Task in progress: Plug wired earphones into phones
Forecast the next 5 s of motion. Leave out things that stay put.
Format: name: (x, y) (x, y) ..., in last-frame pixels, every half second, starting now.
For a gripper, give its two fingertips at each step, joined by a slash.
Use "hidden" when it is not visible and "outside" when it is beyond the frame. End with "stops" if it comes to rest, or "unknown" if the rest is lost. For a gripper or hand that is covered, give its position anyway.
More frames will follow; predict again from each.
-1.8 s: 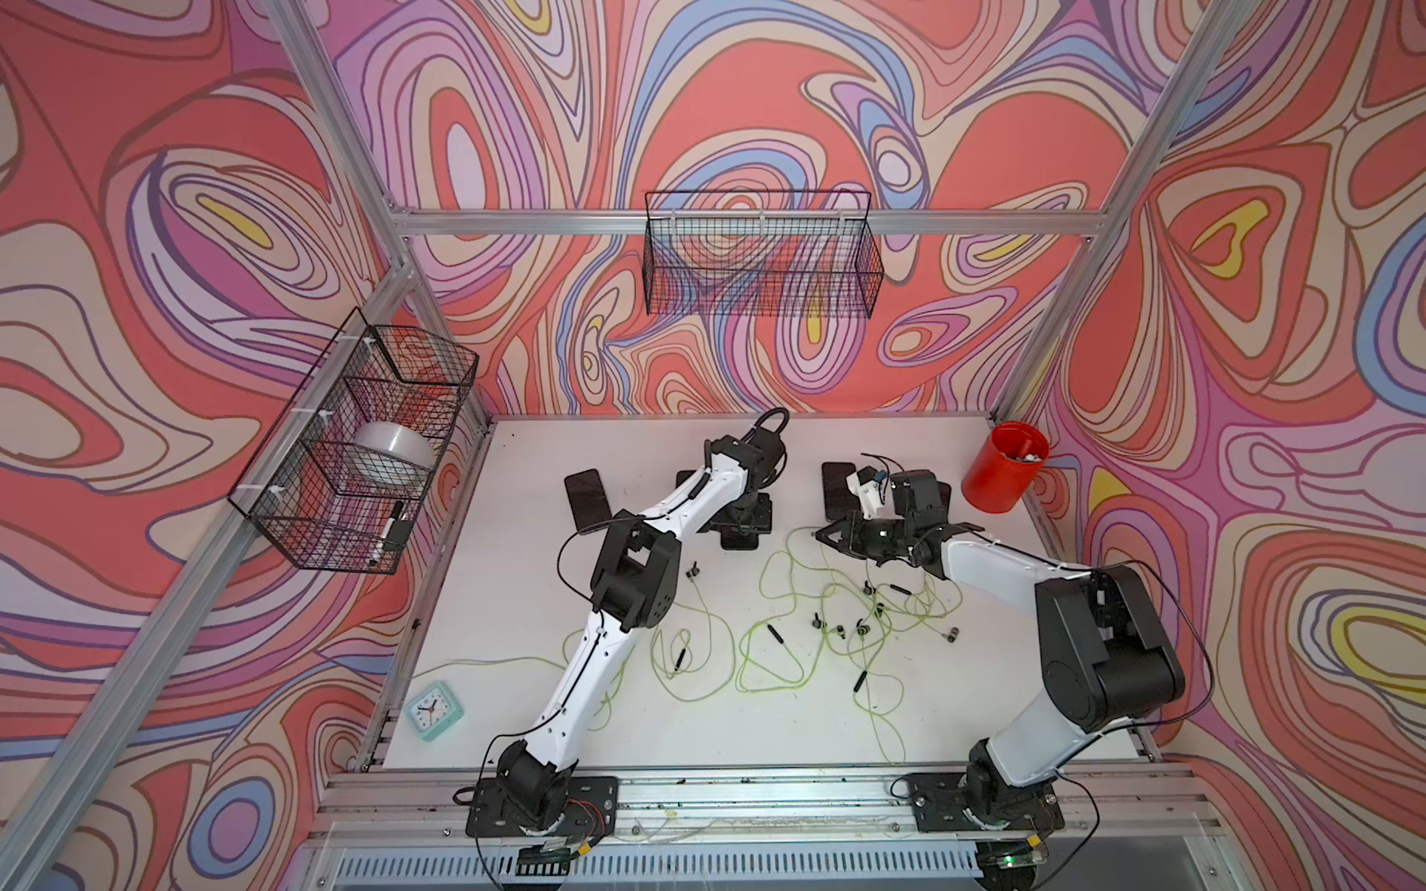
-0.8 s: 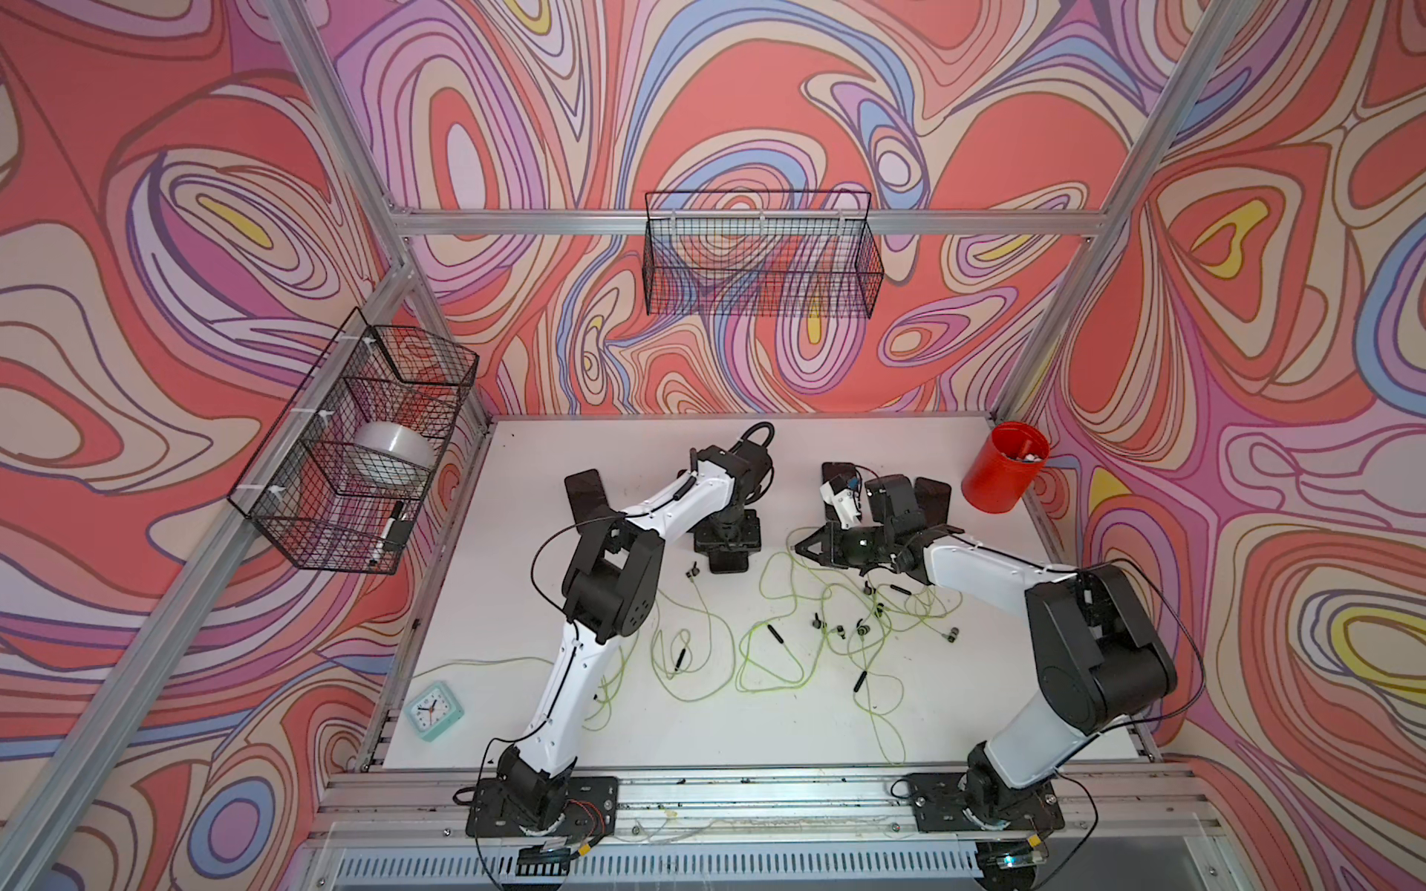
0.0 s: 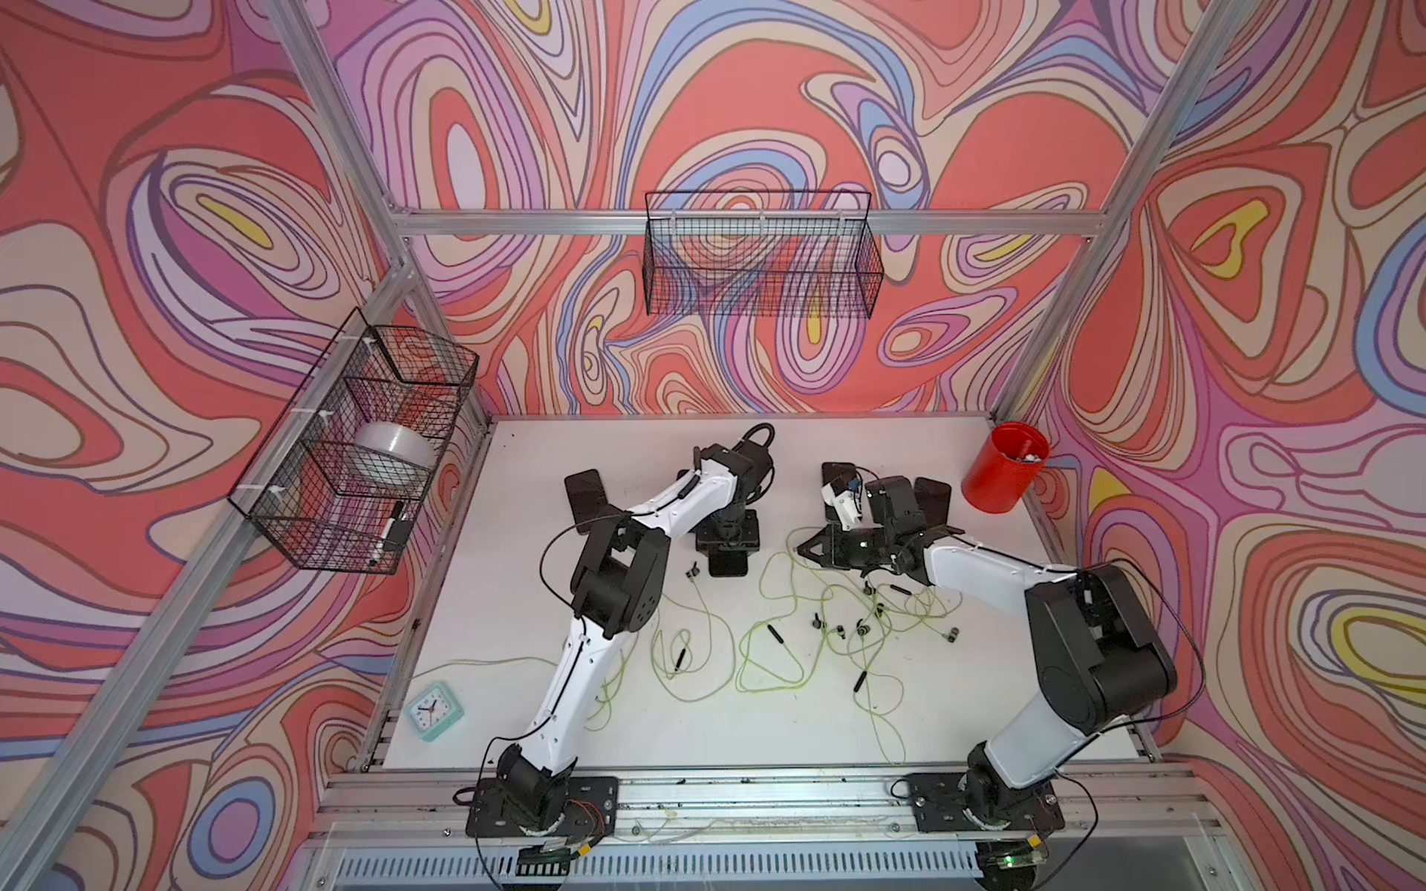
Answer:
black smartphone: (729, 544) (731, 541) (726, 501) (712, 500) (709, 498) (711, 497) (711, 497) (709, 495) (710, 493) (716, 489) (735, 488)
robot's left gripper: (713, 555)/(746, 555) (714, 552)/(749, 547) (713, 509)/(741, 485) (705, 523)/(714, 487) (715, 515)/(719, 478) (717, 515)/(721, 478) (717, 516)/(721, 479) (716, 515)/(719, 478) (713, 515)/(717, 478) (715, 513)/(720, 476) (717, 497)/(741, 471)
robot's right gripper: (800, 551)/(801, 551) (804, 555)/(806, 555) (770, 534)/(772, 533) (755, 527)/(756, 527) (747, 511)/(749, 511) (744, 507)/(746, 506) (745, 505)/(747, 505) (743, 505)/(745, 505) (741, 504)/(743, 504) (740, 502)/(742, 501) (768, 512)/(793, 510)

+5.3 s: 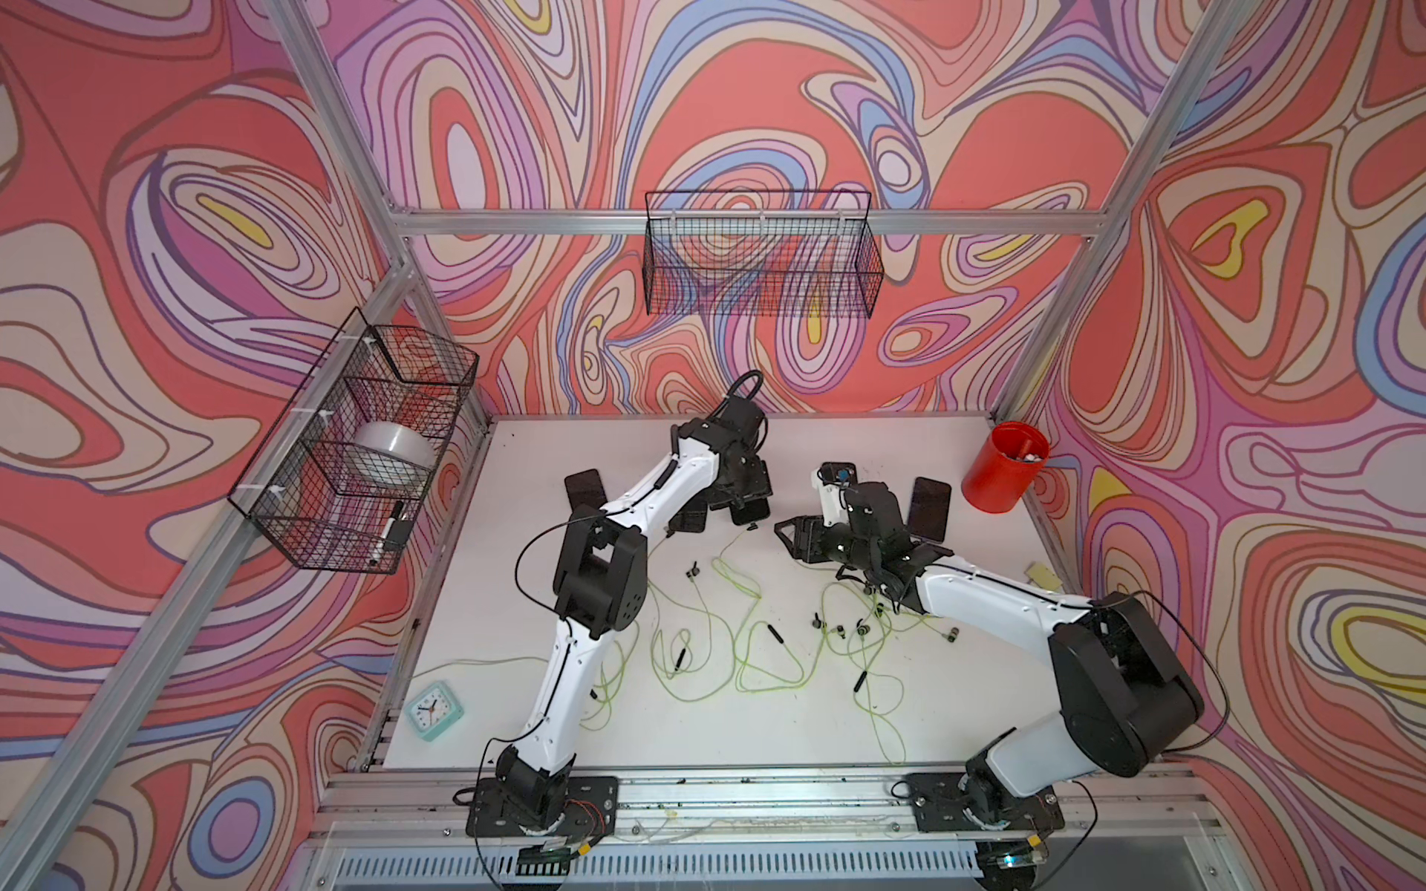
robot's left gripper: (731, 502)/(764, 493) (729, 516)/(761, 519) (729, 511)/(774, 520) (646, 502)/(679, 502) (646, 547)/(674, 548) (662, 539)/(675, 542) (670, 547)/(670, 547) (688, 530)/(688, 530) (682, 525)/(694, 525) (689, 535)/(703, 542) (702, 547)/(711, 555)
robot's right gripper: (776, 528)/(800, 526) (778, 533)/(801, 531) (779, 540)/(803, 539) (777, 545)/(802, 545) (776, 549)/(800, 549) (778, 548)/(802, 549) (781, 546)/(804, 548) (763, 539)/(778, 542) (753, 528)/(764, 534) (765, 547)/(777, 552) (768, 549)/(781, 554)

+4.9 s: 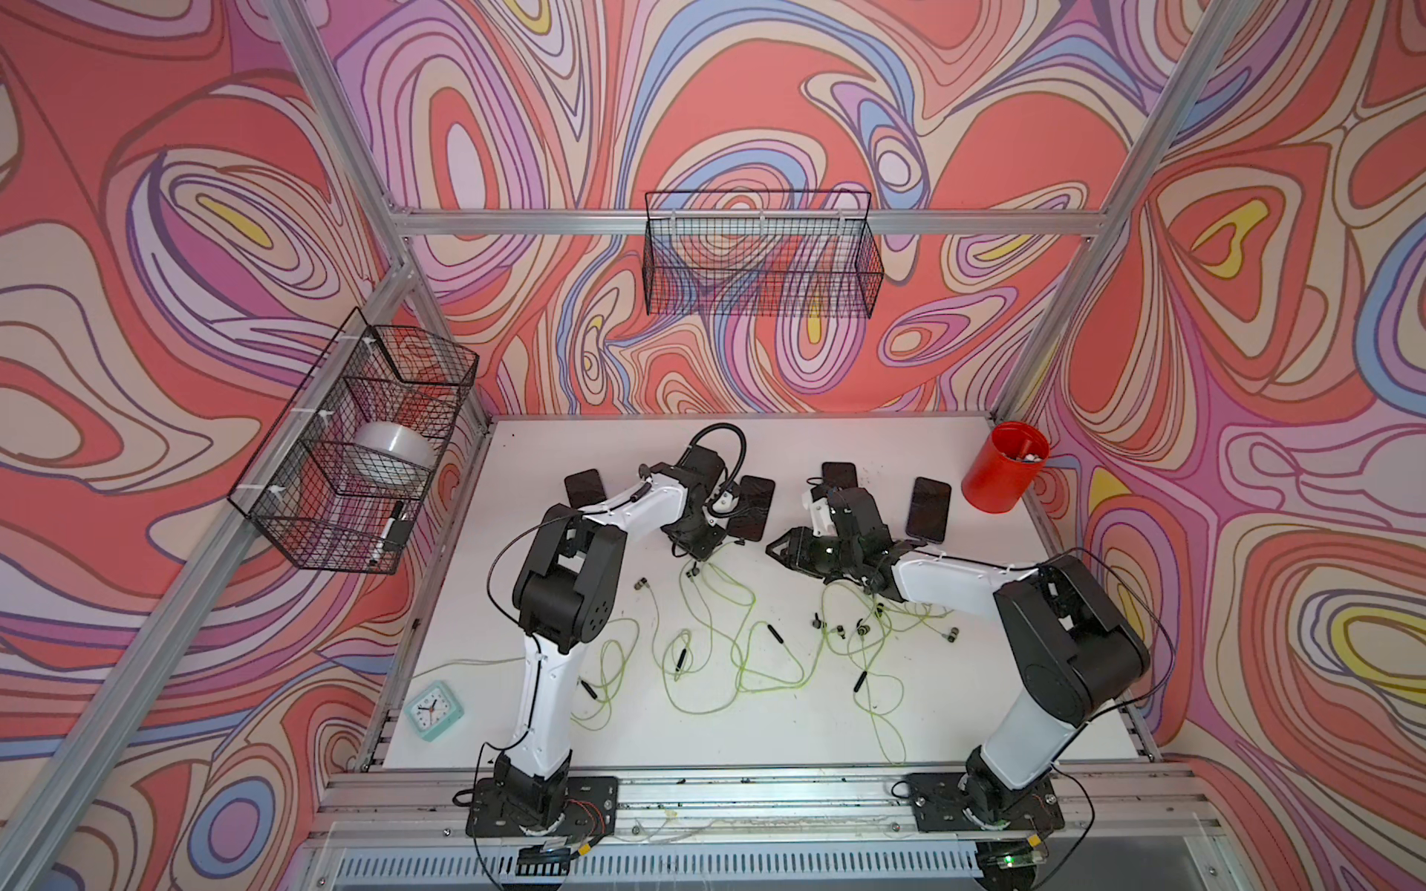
robot's left gripper: (699, 548)/(710, 556) (711, 550)/(711, 550) (698, 533)/(699, 533) (715, 521)/(715, 521) (721, 518)/(721, 518) (723, 519)/(723, 519) (724, 520)/(724, 520) (660, 486)/(683, 477) (667, 507)/(691, 492) (721, 530)/(735, 530) (728, 525)/(736, 526)
robot's right gripper: (768, 549)/(780, 554) (773, 547)/(785, 552) (751, 542)/(760, 547) (730, 514)/(738, 519) (720, 507)/(727, 512) (718, 503)/(724, 508) (719, 505)/(722, 507) (729, 509)/(730, 510) (735, 520)/(737, 521) (731, 511)/(733, 512) (728, 508)/(729, 510)

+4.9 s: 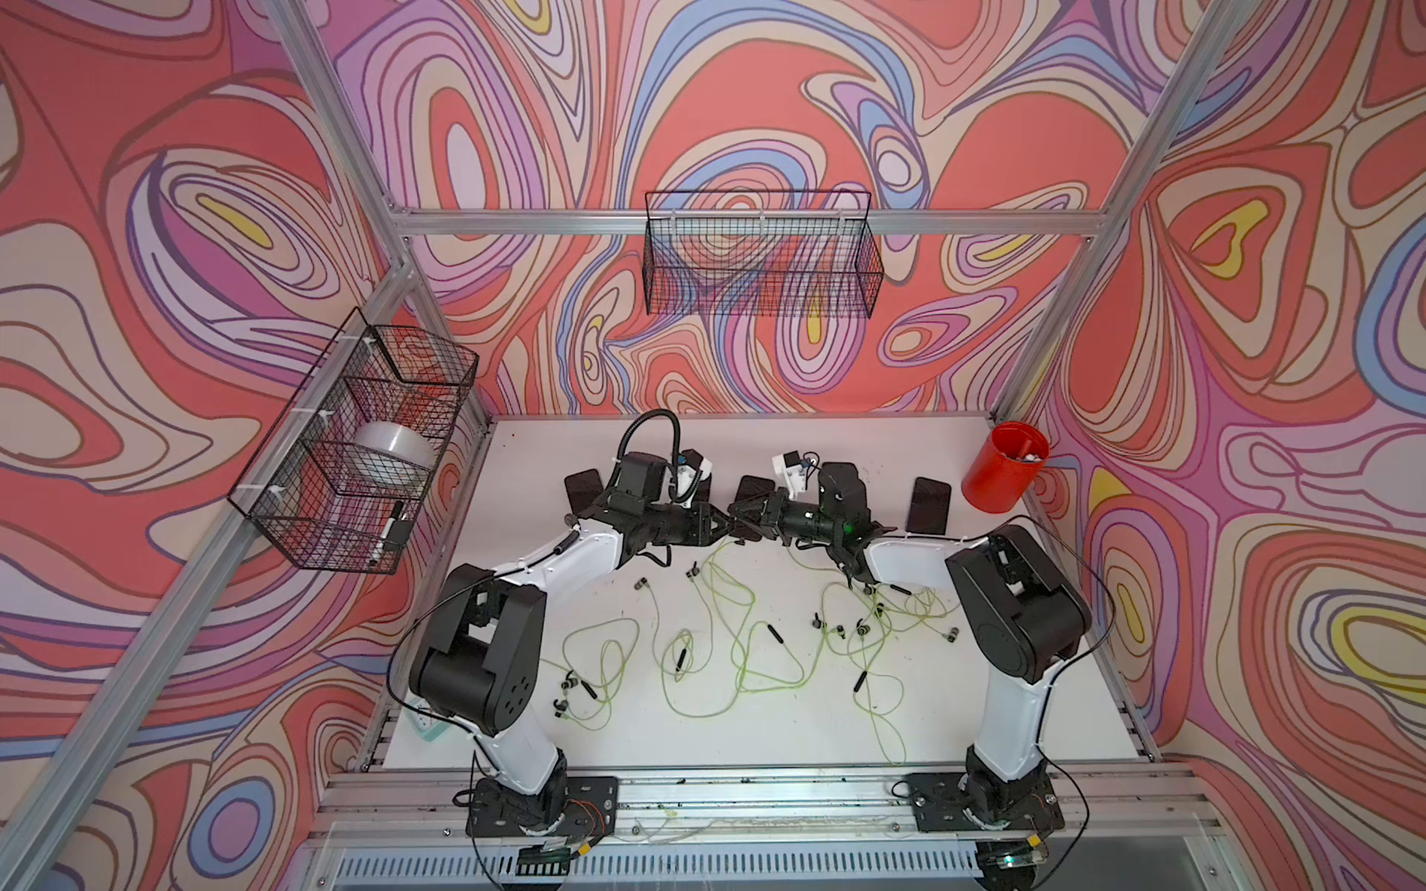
robot's left gripper: (727, 526)/(735, 526) (734, 524)/(734, 524) (732, 521)/(732, 521) (734, 523)/(734, 523) (735, 525)/(735, 525) (734, 527)/(735, 527) (651, 491)/(683, 477) (658, 488)/(705, 486) (669, 493)/(713, 502) (676, 506)/(710, 512) (679, 510)/(712, 517)
robot's right gripper: (729, 509)/(730, 510) (726, 508)/(727, 509) (726, 503)/(732, 509) (727, 504)/(732, 509) (725, 506)/(730, 510) (728, 510)/(729, 511) (736, 508)/(738, 509) (757, 512)/(759, 513) (769, 533)/(771, 534) stops

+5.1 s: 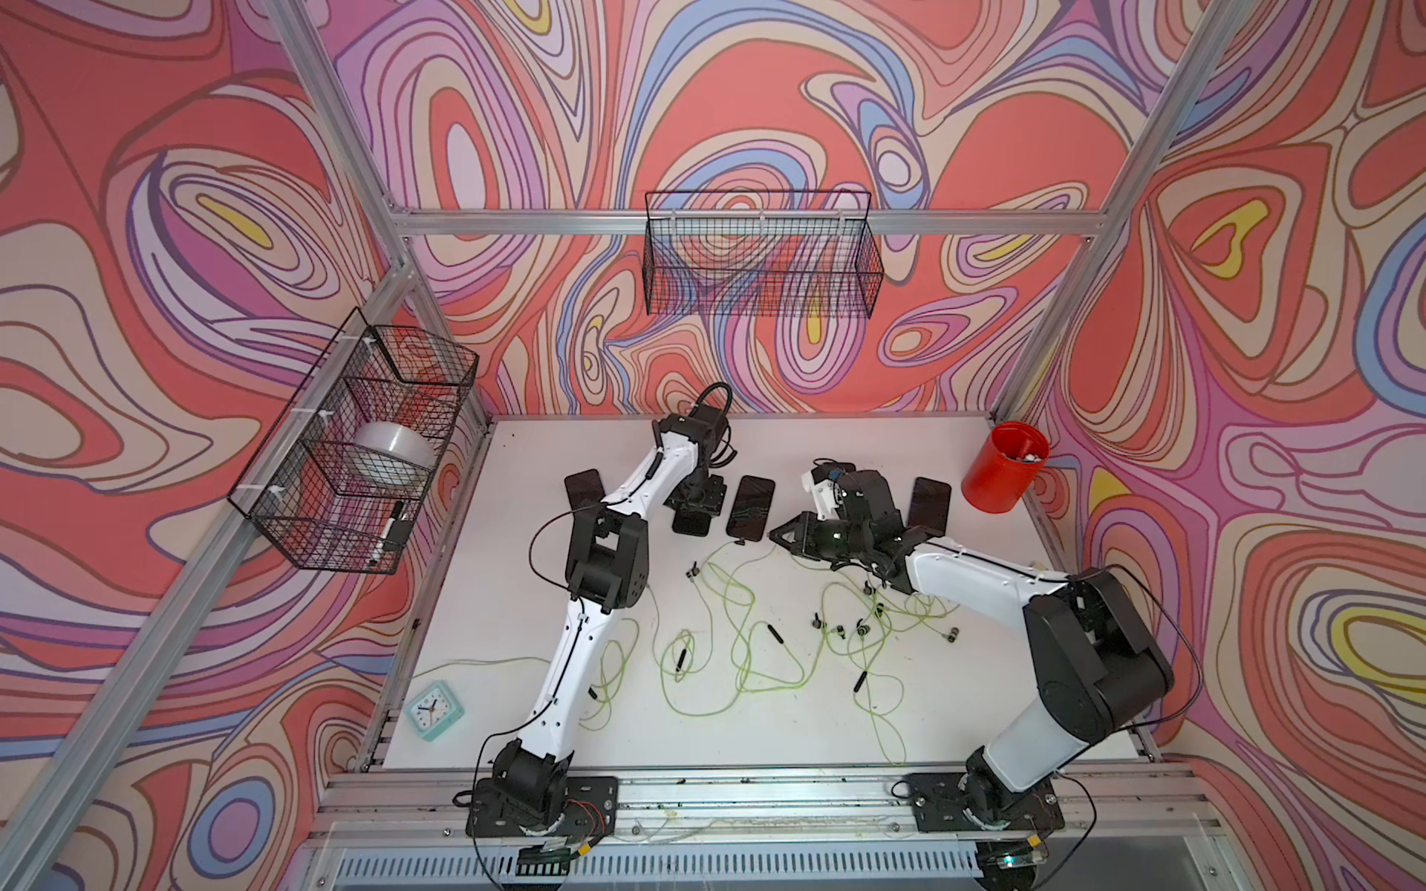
black smartphone: (695, 506) (684, 521) (664, 521) (670, 516) (677, 510) (680, 508) (679, 507) (678, 506) (681, 506) (688, 508) (674, 482)
robot's left gripper: (679, 510)/(712, 517) (666, 528)/(701, 530) (655, 530)/(685, 512) (673, 525)/(687, 489) (680, 528)/(687, 491) (681, 531)/(688, 493) (681, 528)/(688, 490) (679, 526)/(686, 488) (679, 525)/(688, 488) (685, 528)/(696, 492) (663, 499)/(687, 470)
robot's right gripper: (772, 535)/(774, 536) (768, 536)/(770, 536) (733, 543)/(735, 543) (721, 534)/(723, 533) (717, 523)/(719, 523) (712, 515)/(714, 514) (711, 517)/(713, 516) (709, 514)/(711, 514) (708, 514)/(710, 514) (705, 520)/(719, 519) (755, 518)/(776, 517)

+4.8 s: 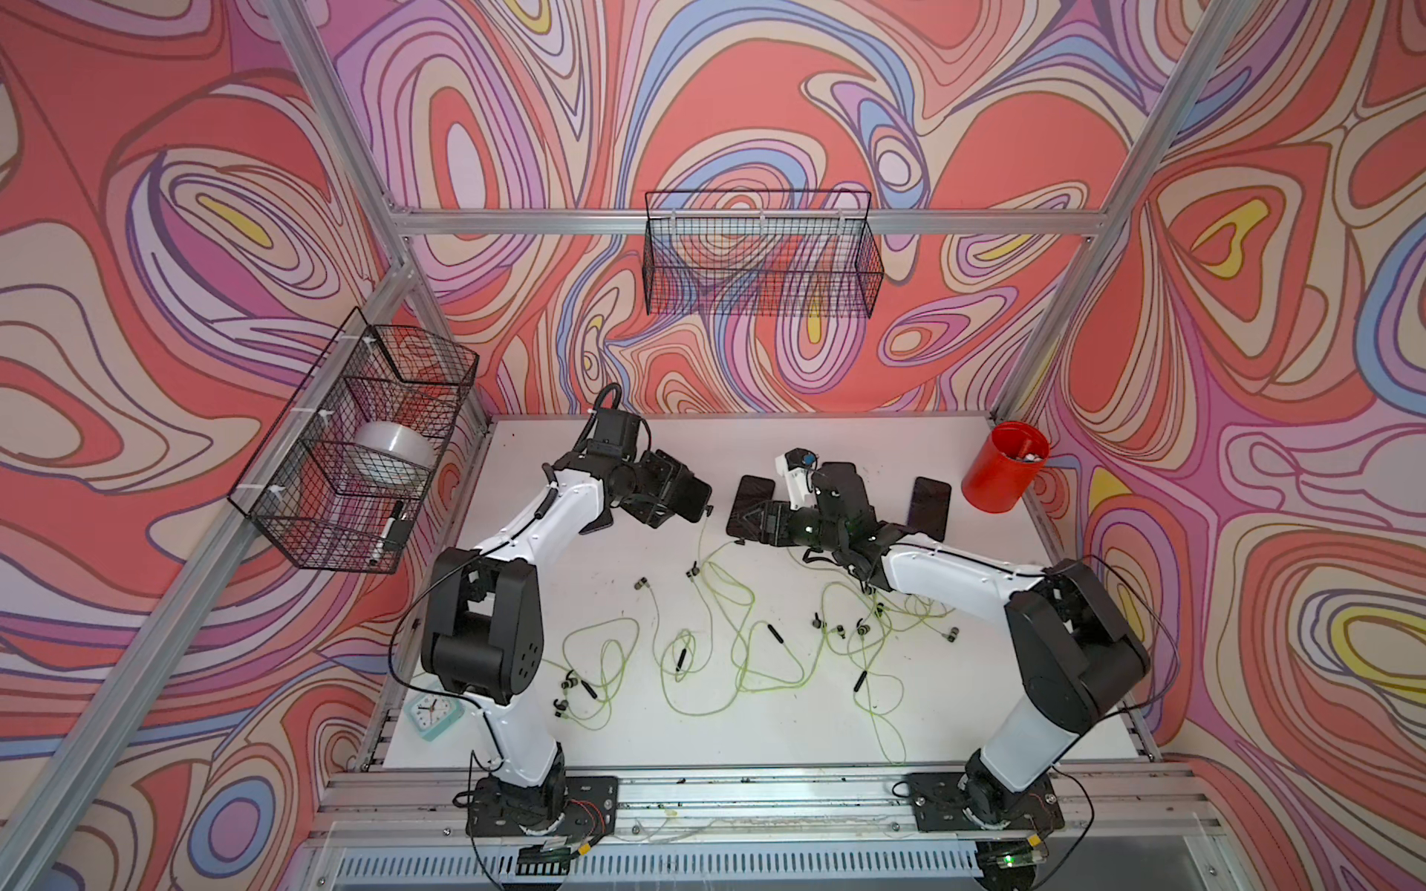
robot's left gripper: (674, 510)/(691, 477) (641, 474)/(672, 453) (642, 491)/(676, 485) (673, 504)/(706, 503) (669, 508)/(707, 508) (641, 510)/(689, 511) (540, 632)/(582, 610) (541, 672)/(569, 644) (543, 670)/(561, 646) (563, 637)/(564, 637) (610, 599)/(610, 599)
robot's right gripper: (738, 517)/(757, 517) (768, 530)/(790, 529) (785, 540)/(808, 539) (784, 544)/(807, 544) (782, 548)/(805, 548) (780, 543)/(804, 542) (780, 542)/(803, 540) (785, 535)/(807, 533) stops

